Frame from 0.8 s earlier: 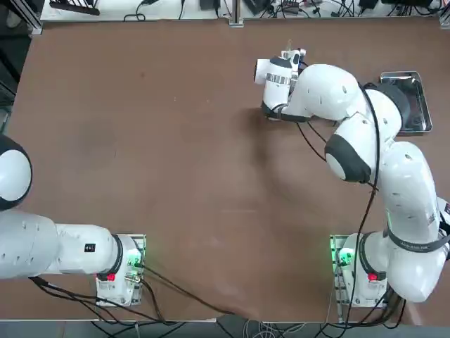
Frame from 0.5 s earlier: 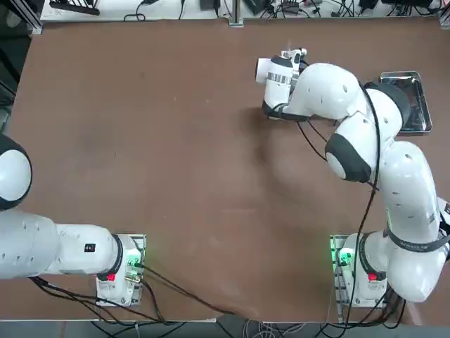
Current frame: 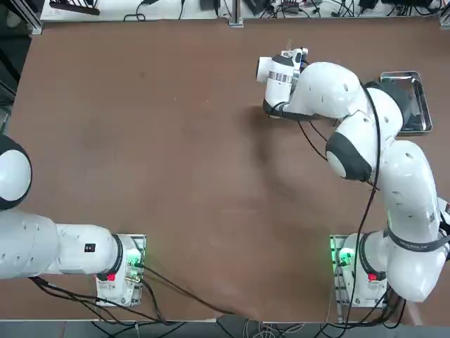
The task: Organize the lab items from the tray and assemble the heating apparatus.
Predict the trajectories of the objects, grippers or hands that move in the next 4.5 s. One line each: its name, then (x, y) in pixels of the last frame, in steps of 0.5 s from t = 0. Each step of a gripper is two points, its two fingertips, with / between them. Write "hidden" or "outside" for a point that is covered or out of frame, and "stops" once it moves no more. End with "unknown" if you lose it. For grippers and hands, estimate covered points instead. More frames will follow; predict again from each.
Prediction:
right gripper: (318, 105)/(331, 92) (314, 96)/(329, 84) (324, 70)/(342, 60) (333, 45)/(355, 36) (346, 35)/(369, 28) (359, 30)/(384, 25) (370, 25)/(396, 22) (374, 19)/(400, 18) (378, 20)/(404, 20) (387, 28)/(413, 25)

